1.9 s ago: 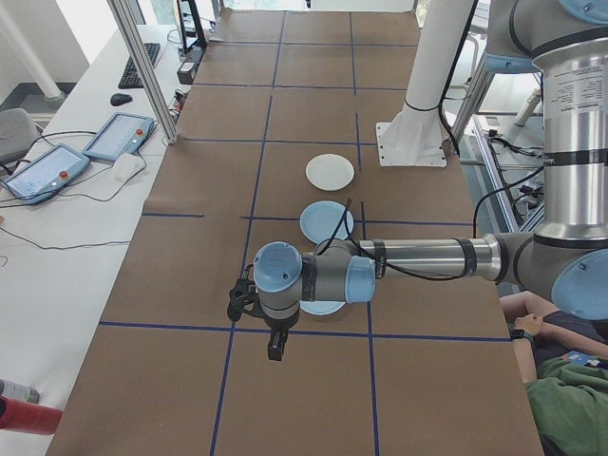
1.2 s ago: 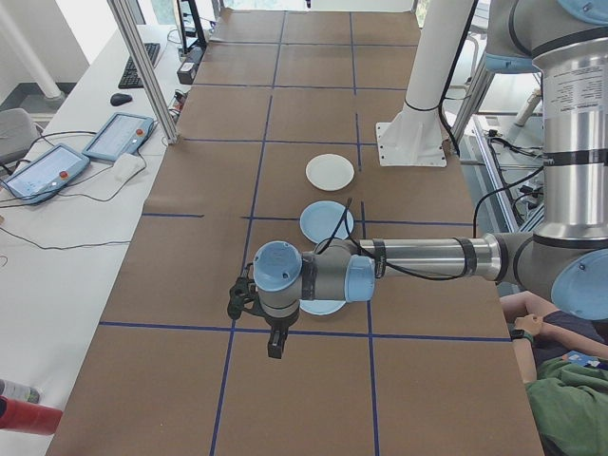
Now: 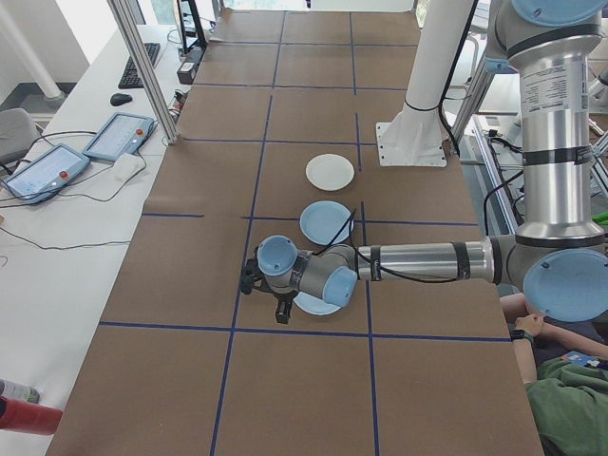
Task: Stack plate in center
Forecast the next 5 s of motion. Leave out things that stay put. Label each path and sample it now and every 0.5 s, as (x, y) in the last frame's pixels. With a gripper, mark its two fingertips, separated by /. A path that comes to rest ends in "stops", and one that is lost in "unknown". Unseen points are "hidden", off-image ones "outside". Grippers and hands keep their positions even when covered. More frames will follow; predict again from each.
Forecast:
light blue plate: (321, 287) (321, 287) (322, 285) (323, 283) (320, 272) (313, 253) (306, 233) (309, 226) (316, 221) (323, 217) (325, 219)
robot gripper: (277, 321)/(287, 323) (296, 336)/(304, 337) (303, 333)/(310, 334) (309, 329)/(316, 330) (311, 317)/(318, 318) (308, 296)/(314, 297) (305, 276)/(311, 277) (308, 264)/(314, 265) (313, 254)/(319, 255) (317, 245)/(324, 246) (316, 229)/(323, 230)

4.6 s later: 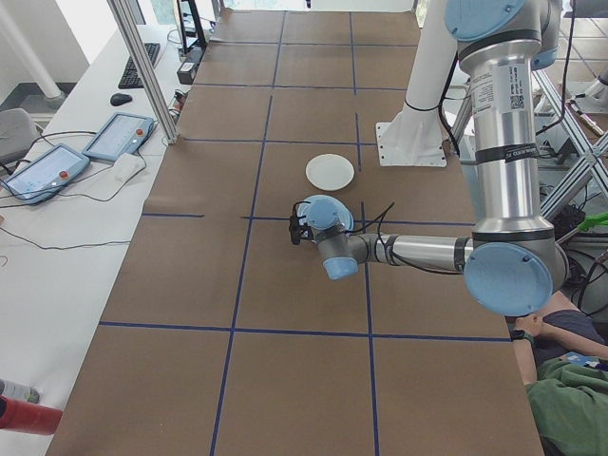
cream white plate: (330, 172) (330, 172) (330, 172) (330, 172) (330, 172) (330, 172) (332, 170) (334, 168) (336, 166) (339, 191) (335, 202)
robot gripper: (318, 243)/(325, 244) (316, 226)/(322, 227) (313, 208)/(320, 209) (320, 191)/(327, 192) (324, 188)/(331, 188) (326, 188)/(333, 189) (327, 188)/(334, 189) (328, 187)/(335, 188) (329, 187)/(335, 188) (329, 215)/(336, 216) (324, 227)/(331, 228)

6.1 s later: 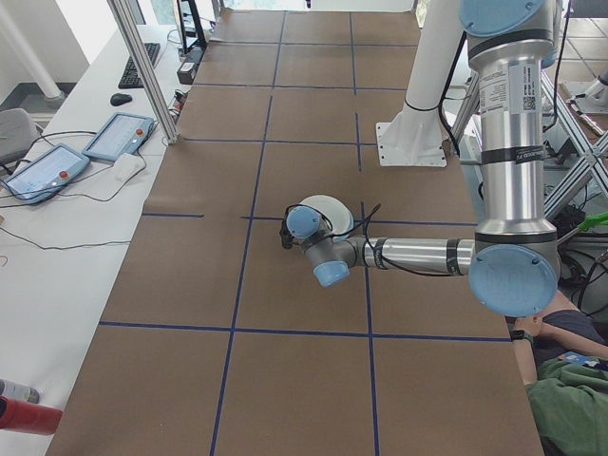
robot gripper: (310, 244)/(316, 245) (308, 248)/(314, 249) (305, 251)/(312, 253) (300, 264)/(306, 266) (285, 299)/(292, 301) (271, 318)/(280, 321) (257, 337)/(269, 339) (251, 344)/(263, 346) stops

